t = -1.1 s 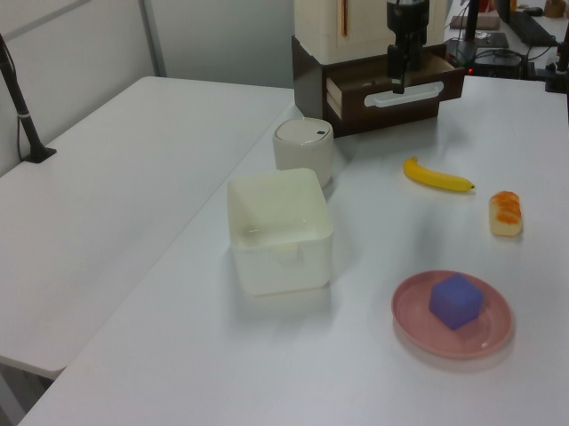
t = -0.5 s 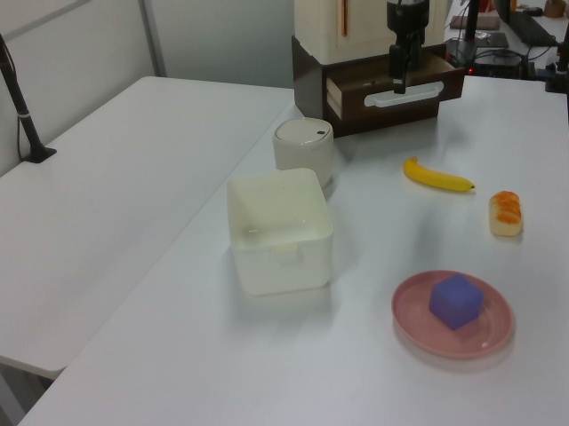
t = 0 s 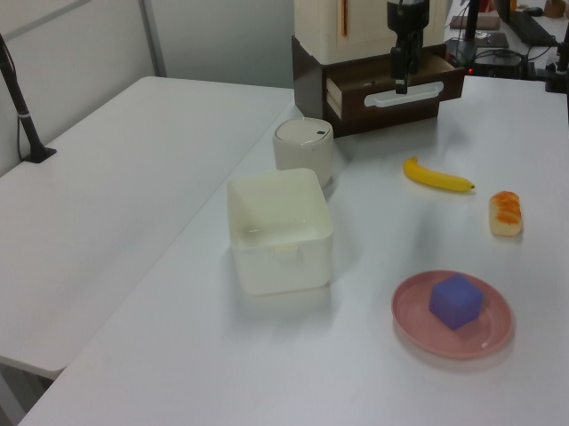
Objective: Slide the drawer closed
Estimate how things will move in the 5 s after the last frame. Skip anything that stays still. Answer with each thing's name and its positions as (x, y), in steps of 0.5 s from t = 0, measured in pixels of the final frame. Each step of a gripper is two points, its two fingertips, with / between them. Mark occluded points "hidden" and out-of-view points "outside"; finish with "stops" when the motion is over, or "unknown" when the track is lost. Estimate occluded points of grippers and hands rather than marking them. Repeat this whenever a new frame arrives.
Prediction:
dark brown drawer with white handle: (393, 83) (393, 83) (393, 83) (393, 83) (393, 83) (391, 81) (386, 75) (381, 71) stops
gripper: (411, 73)/(401, 92) (406, 87)/(404, 90) (406, 89)/(406, 89) (410, 102)/(410, 102) (414, 109)/(413, 109) (412, 106)/(412, 106) (402, 103)/(402, 103) (394, 93)/(393, 93) (391, 93)/(391, 93) (378, 98)/(378, 98) (383, 105)/(382, 106)

